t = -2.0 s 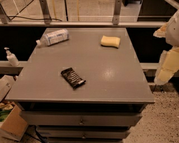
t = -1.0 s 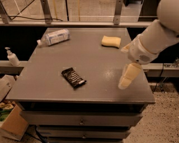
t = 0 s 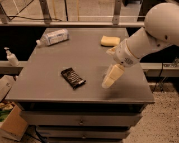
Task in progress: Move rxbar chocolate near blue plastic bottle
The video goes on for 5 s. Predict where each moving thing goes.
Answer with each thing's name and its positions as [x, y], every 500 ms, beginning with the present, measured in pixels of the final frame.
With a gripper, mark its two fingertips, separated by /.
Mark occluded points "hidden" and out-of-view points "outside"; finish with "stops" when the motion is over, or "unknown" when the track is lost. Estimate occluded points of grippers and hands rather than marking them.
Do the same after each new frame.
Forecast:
black rxbar chocolate bar: [73, 78] [73, 78] [73, 78] [73, 78] [73, 78] [73, 78] [73, 76] [74, 73] [76, 72] [78, 71] [78, 70]
robot gripper: [104, 86]/[107, 52] [97, 87]/[102, 53] [90, 88]/[97, 53] [83, 88]/[91, 54] [76, 88]/[84, 54] [74, 87]/[83, 57] [73, 84]/[79, 64] [73, 80]/[77, 69] [74, 78]/[76, 71] [74, 76]/[76, 71] [74, 73]/[76, 69]

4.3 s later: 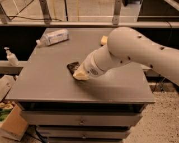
black rxbar chocolate bar: [78, 71] [78, 70] [78, 68] [79, 67] [81, 62] [82, 58] [83, 56] [83, 50] [81, 46] [79, 39] [75, 35]
robot gripper: [74, 77]/[76, 72] [74, 74]/[76, 70] [76, 71]/[77, 67] [77, 68]/[78, 65] [78, 62]/[79, 59] [79, 56]/[79, 53] [79, 54]/[79, 51] [78, 47]/[79, 44] [76, 38]/[76, 35] [74, 29]/[74, 26] [70, 24]/[70, 21]

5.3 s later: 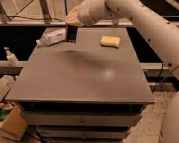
black rxbar chocolate bar: [71, 33] [67, 31] [62, 31] [63, 35] [63, 39] [63, 40] [63, 41] [64, 42] [67, 42] [68, 42] [67, 44]
robot gripper: [66, 22]/[67, 19] [61, 22]/[62, 19] [57, 22]/[58, 18] [57, 26]/[58, 23] [57, 30]/[58, 27] [58, 34]/[59, 31] [59, 37]/[60, 34] [59, 40]/[60, 37] [62, 42]/[63, 39] [63, 43]/[64, 40] [62, 45]/[63, 41]

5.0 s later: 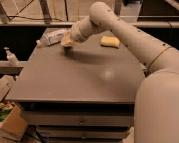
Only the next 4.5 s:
robot gripper: [62, 45]/[63, 41] [60, 45]/[61, 42] [59, 46]/[60, 42] [59, 48]/[59, 39] [61, 57]/[59, 30] [65, 58]/[64, 28] [69, 58]/[69, 26] [76, 56]/[79, 24] [83, 55]/[89, 22] [88, 55]/[96, 22]

